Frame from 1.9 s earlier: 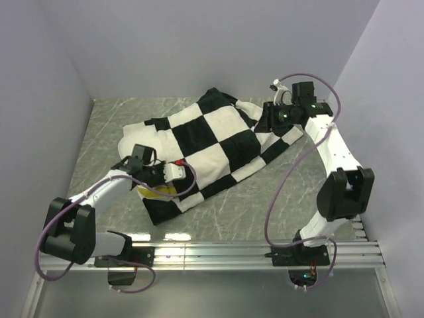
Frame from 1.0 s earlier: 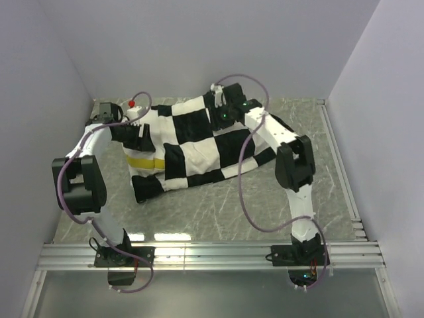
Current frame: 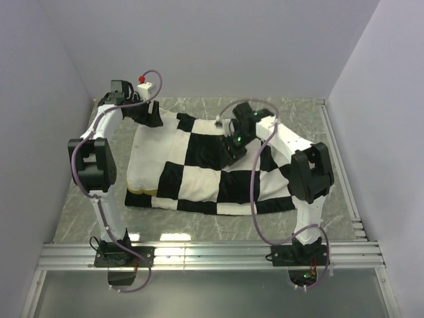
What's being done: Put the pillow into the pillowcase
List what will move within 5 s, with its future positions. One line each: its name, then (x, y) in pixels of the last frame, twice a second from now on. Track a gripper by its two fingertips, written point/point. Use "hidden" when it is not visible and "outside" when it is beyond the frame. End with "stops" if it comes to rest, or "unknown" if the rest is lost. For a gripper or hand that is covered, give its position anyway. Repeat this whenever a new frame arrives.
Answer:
white pillow with yellow edge: (200, 160) (200, 163) (200, 167) (200, 180) (201, 195) (201, 181) (205, 173) (205, 173) (204, 158) stops
black and white checkered pillowcase: (221, 169) (221, 171) (221, 174) (221, 185) (222, 201) (220, 183) (226, 177) (226, 177) (219, 161) (216, 160) (216, 158)
robot's left gripper: (151, 120)/(163, 124) (172, 127)/(179, 130) (178, 135)/(178, 135) (186, 141)/(186, 141) (190, 156)/(190, 156) (180, 144)/(182, 144) (144, 136)/(156, 143) (165, 184)/(171, 194) (166, 168)/(177, 177) (170, 178)/(177, 186) (185, 175)/(185, 175)
robot's right gripper: (222, 167)/(228, 164) (223, 117)/(233, 115) (220, 128)/(220, 128) (198, 136)/(198, 136) (178, 155)/(178, 155) (199, 112)/(199, 112) (223, 130)/(234, 128) (236, 188)/(246, 185) (239, 153)/(252, 150) (228, 182)/(235, 180) (208, 174)/(208, 174)

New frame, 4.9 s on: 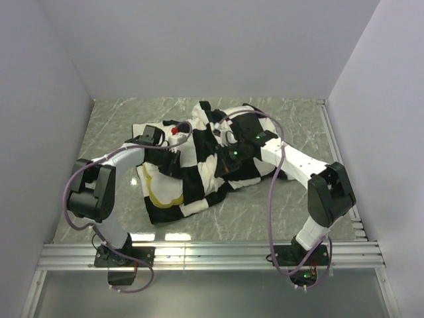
white pillow with yellow edge: (205, 155) (212, 155) (216, 156) (218, 158) (220, 162) (220, 162) (221, 162) (221, 166) (235, 172) (237, 173) (238, 174)
black and white checkered pillowcase: (215, 158) (222, 159) (225, 160) (226, 162) (229, 165) (229, 165) (228, 165) (223, 169) (241, 177) (243, 178) (246, 179)
robot's left gripper: (183, 178)/(184, 178) (186, 159)/(186, 159) (184, 169)/(184, 169) (191, 174)/(191, 174) (173, 171)/(179, 176) (161, 136)/(175, 143) (174, 142)/(174, 142) (183, 146)/(183, 146) (181, 149)/(187, 149) (156, 141)/(164, 139) (173, 169)/(180, 166)
robot's right gripper: (215, 176)/(215, 176) (197, 174)/(197, 174) (230, 143)/(237, 142) (198, 186)/(201, 187) (216, 112)/(224, 112) (216, 107)/(231, 110) (205, 125)/(205, 125) (165, 119)/(165, 119) (206, 117)/(217, 118) (192, 125)/(200, 122) (201, 143)/(212, 139)

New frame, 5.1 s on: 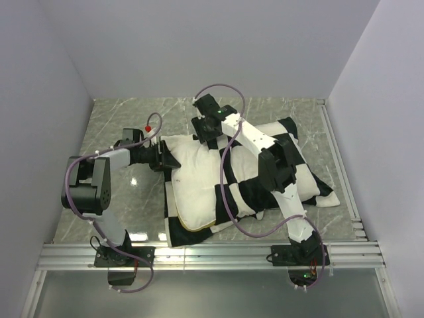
white pillow with yellow edge: (238, 174) (240, 173) (250, 170) (250, 171) (250, 171) (252, 171) (258, 171) (270, 169) (273, 169) stops
black and white checkered pillowcase: (246, 180) (247, 179) (254, 177) (253, 177) (253, 177) (254, 177) (256, 177) (263, 177) (265, 177) (265, 179) (266, 182)
robot's left gripper: (175, 169)/(181, 165) (184, 164)/(185, 163) (194, 152)/(194, 151) (166, 165)/(171, 160) (142, 153)/(155, 147) (164, 156)/(178, 150) (175, 149)/(175, 149) (138, 151)/(138, 151) (156, 157)/(168, 152) (183, 141)/(189, 143) (197, 168)/(197, 169)
robot's right gripper: (202, 142)/(212, 138) (194, 141)/(194, 141) (153, 145)/(153, 145) (184, 125)/(200, 122) (177, 180)/(193, 169) (191, 172)/(191, 172) (200, 163)/(200, 163) (214, 164)/(214, 164) (213, 164)/(213, 164) (214, 172)/(214, 172) (216, 173)/(216, 173)

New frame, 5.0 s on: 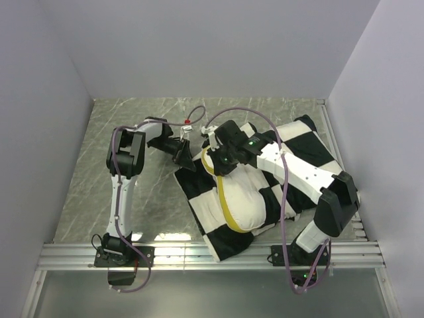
white pillow with yellow edge: (273, 172) (274, 166) (269, 143) (263, 138) (262, 138) (262, 138) (262, 140) (260, 156) (258, 163) stops
black and white checkered pillowcase: (266, 182) (257, 178) (242, 158) (242, 149) (241, 148) (241, 148) (239, 150) (240, 165) (239, 173) stops
robot's left gripper: (197, 168)/(197, 169) (174, 169)/(174, 169) (154, 163)/(154, 163) (157, 150)/(169, 162) (209, 195)/(217, 215) (224, 199)/(229, 208) (202, 214)/(202, 214) (172, 227)/(172, 229) (158, 179)/(167, 193) (157, 165)/(171, 164) (162, 170)/(176, 168)
robot's right gripper: (216, 173)/(216, 173) (221, 169)/(221, 169) (225, 131)/(225, 131) (208, 137)/(208, 137) (204, 139)/(204, 139) (203, 142)/(203, 142) (206, 147)/(206, 147) (201, 158)/(201, 158) (201, 147)/(208, 143) (191, 178)/(206, 167) (201, 166)/(201, 166)

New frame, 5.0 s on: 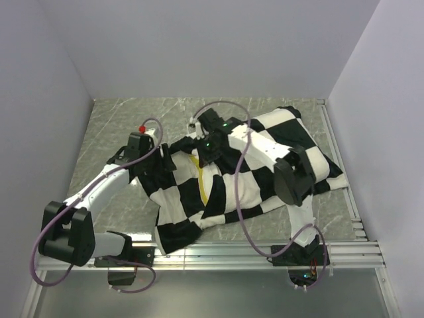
black and white checkered pillowcase: (238, 173) (241, 168) (242, 166) (241, 166) (239, 168) (239, 168) (242, 164) stops
robot's left gripper: (162, 170)/(176, 168) (181, 165)/(197, 162) (190, 164)/(207, 159) (170, 160)/(178, 156) (159, 147)/(159, 147) (190, 155)/(190, 155) (195, 162)/(195, 162) (207, 150)/(207, 150) (180, 150)/(190, 149) (173, 184)/(185, 186) (182, 183)/(182, 183)
robot's right gripper: (201, 166)/(201, 166) (200, 159)/(200, 159) (199, 153)/(199, 153) (203, 149)/(203, 149) (201, 167)/(201, 167) (188, 168)/(188, 168) (193, 153)/(197, 153) (210, 140)/(217, 139) (214, 161)/(221, 159) (196, 183)/(207, 178) (199, 184)/(204, 183)

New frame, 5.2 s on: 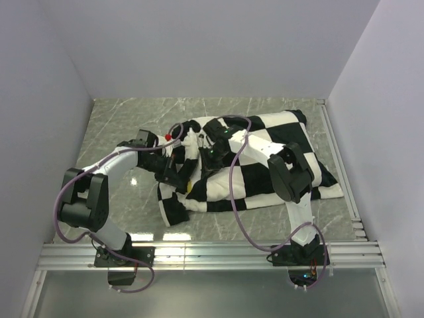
robot's left gripper: (182, 186)/(182, 186) (197, 180)/(197, 180) (196, 177)/(199, 176) (154, 136)/(170, 143) (156, 149)/(171, 149) (185, 160)/(192, 160) (196, 160)/(199, 160) (190, 154)/(195, 155) (195, 153)/(199, 154) (210, 157)/(213, 157) (146, 142)/(159, 143)
robot's right gripper: (203, 178)/(204, 178) (201, 172)/(201, 172) (207, 169)/(208, 169) (216, 166)/(223, 166) (197, 148)/(205, 148) (209, 146)/(209, 146) (215, 143)/(215, 143) (217, 150)/(220, 151) (217, 155)/(217, 155) (214, 139)/(214, 139) (188, 143)/(188, 143)

